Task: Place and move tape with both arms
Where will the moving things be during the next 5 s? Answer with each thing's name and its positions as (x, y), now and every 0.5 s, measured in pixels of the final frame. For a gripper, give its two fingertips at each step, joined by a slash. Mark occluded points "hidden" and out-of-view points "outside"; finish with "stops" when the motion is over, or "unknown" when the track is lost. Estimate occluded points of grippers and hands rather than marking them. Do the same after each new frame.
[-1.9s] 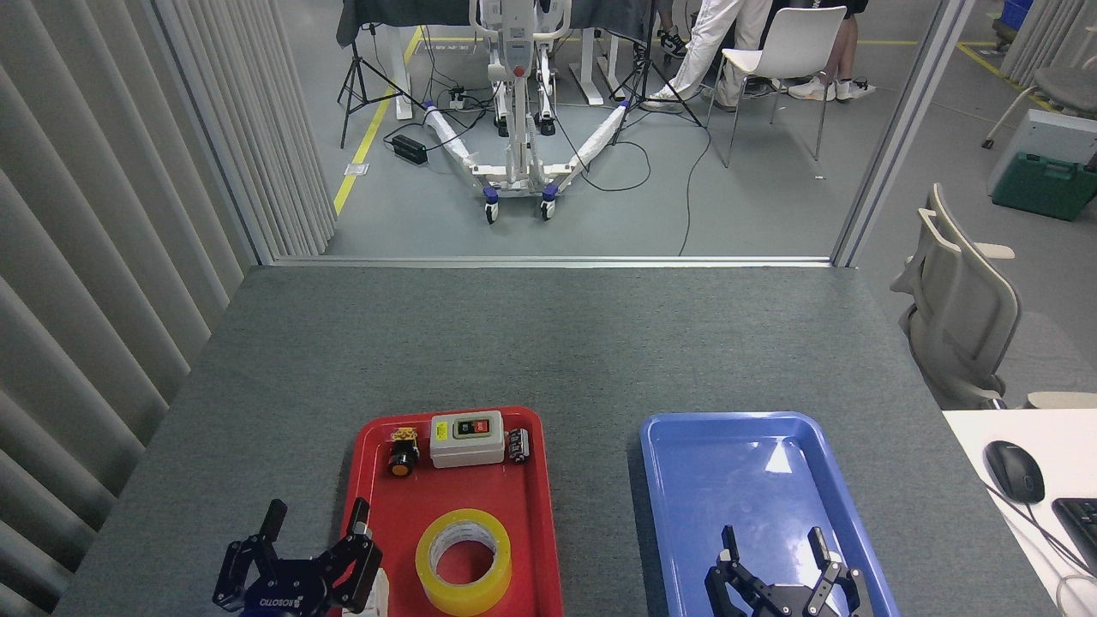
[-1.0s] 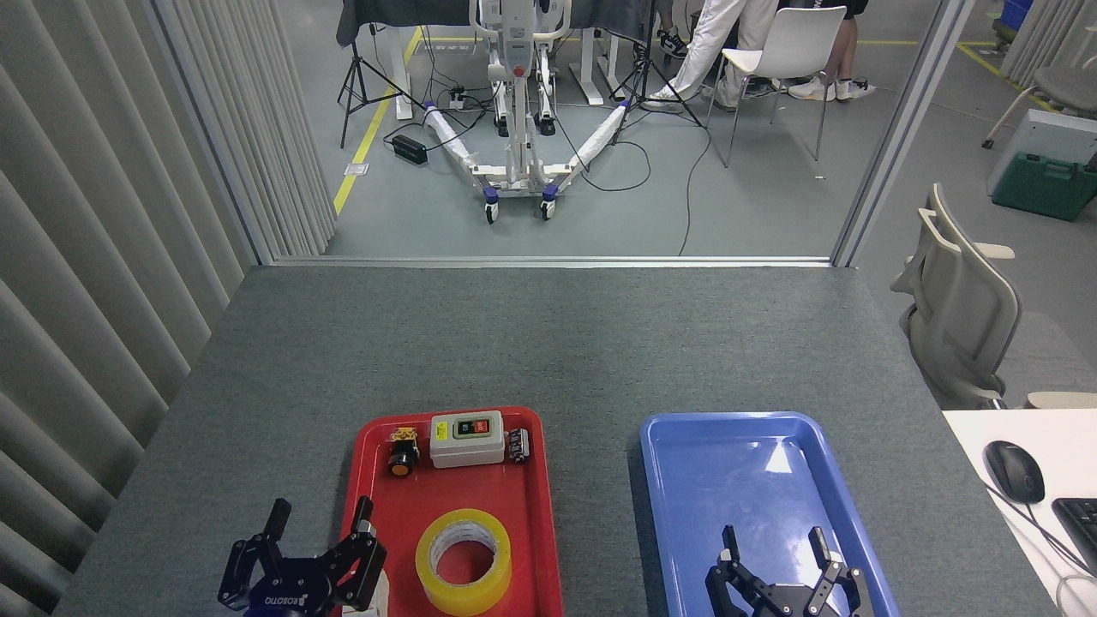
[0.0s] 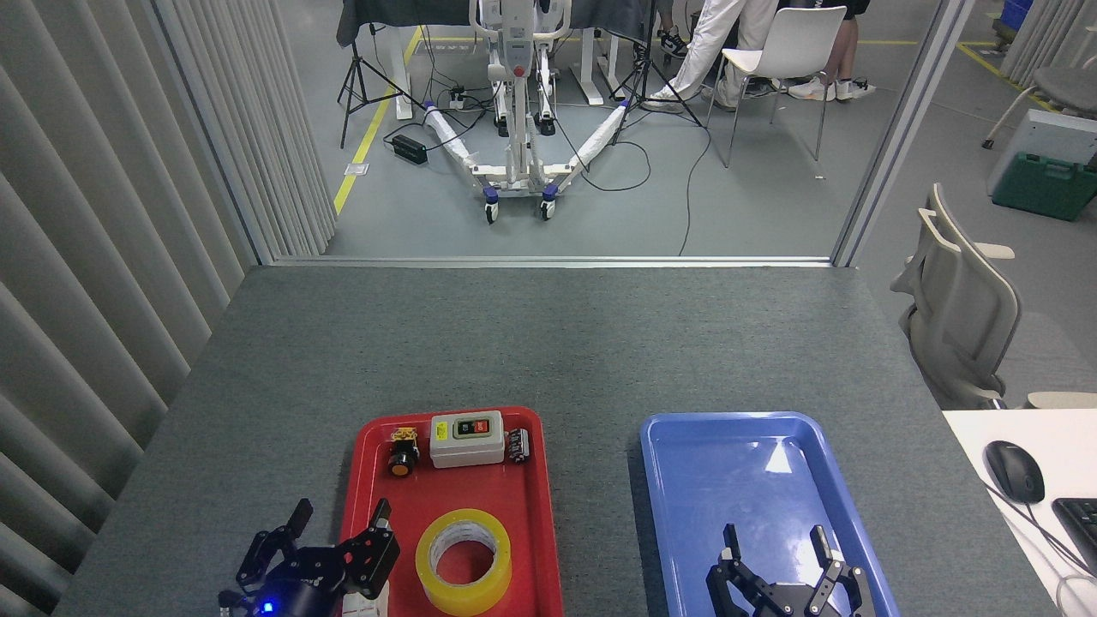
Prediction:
yellow tape roll: (463, 562) (463, 562) (463, 562) (463, 562) (451, 564) (546, 518) (597, 496) (634, 530) (655, 575) (660, 588) (665, 593)
robot's left gripper: (310, 500)/(382, 499) (363, 507)/(430, 515) (404, 522)/(467, 534) (393, 534)/(447, 545) (421, 555)/(421, 555) (501, 492)/(501, 492) (582, 477)/(582, 477) (623, 512)/(623, 512) (649, 568)/(649, 568) (651, 580)/(651, 580) (653, 579)/(653, 579)
robot's right gripper: (811, 526)/(730, 526) (810, 526)/(730, 525) (810, 526)/(730, 525) (811, 525)/(730, 524) (812, 524)/(731, 523) (811, 525)/(730, 524) (781, 526)/(704, 540) (743, 557)/(679, 603) (694, 560)/(634, 615) (681, 571)/outside (685, 596)/outside

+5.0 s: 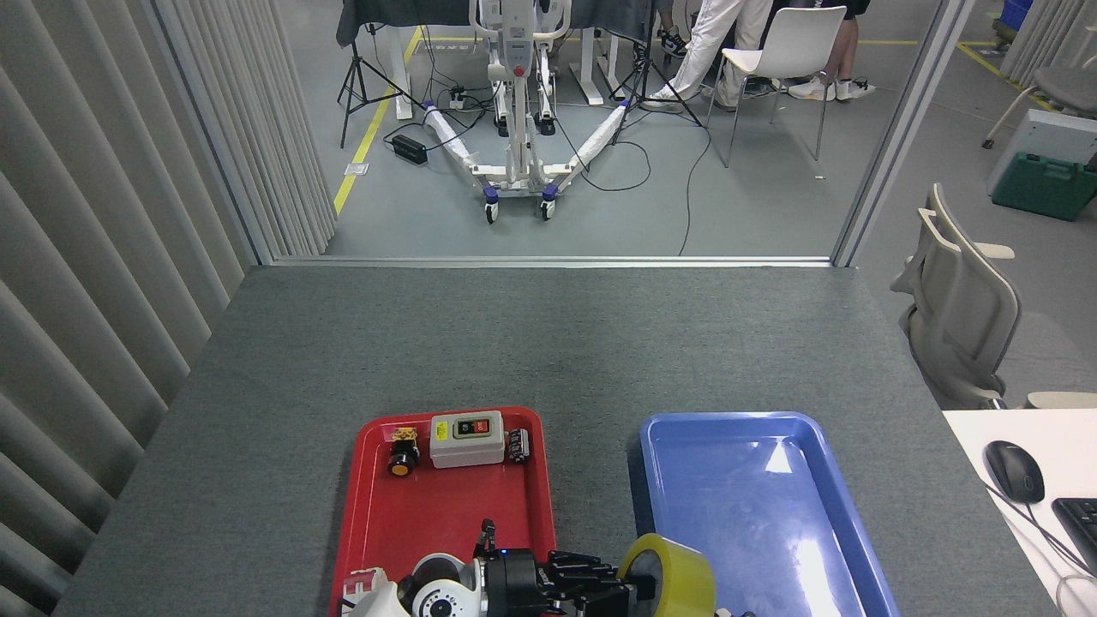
yellow tape roll: (665, 593) (662, 584) (685, 607) (733, 615) (786, 547) (800, 536) (800, 534) (794, 530) (786, 530) (775, 524) (775, 524)
robot's left gripper: (653, 580)/(653, 580) (647, 569)/(647, 569) (639, 567)/(657, 585) (549, 460)/(569, 476) (356, 435)/(403, 431) (287, 474)/(363, 471) (306, 460)/(381, 468) (313, 468)/(386, 474) (327, 467)/(398, 477) (327, 471)/(399, 481) (320, 464)/(392, 475)
robot's right gripper: (685, 595)/outside (675, 609)/outside outside outside (734, 533)/(734, 533) (749, 536)/(749, 536) (752, 536)/(752, 536) (745, 533)/(745, 533) (757, 536)/(728, 540) (764, 517)/(725, 521) (776, 490)/(729, 493)

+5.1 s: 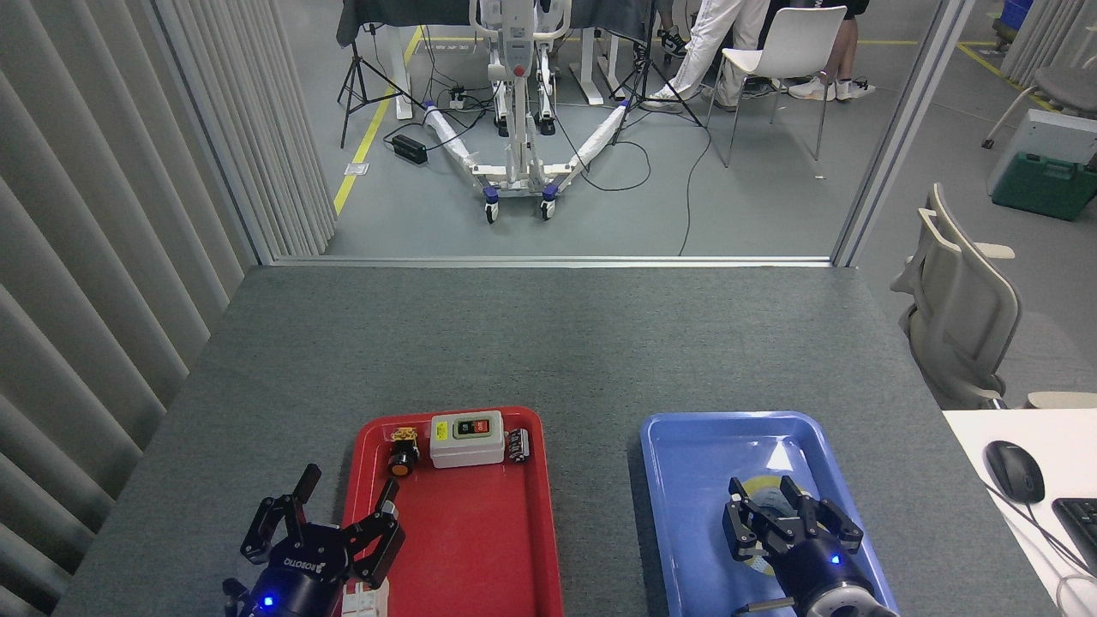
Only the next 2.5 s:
robot's right gripper: (793, 485)/(726, 489) (804, 479)/(734, 482) (834, 470)/(760, 470) (833, 485)/(759, 484) stops

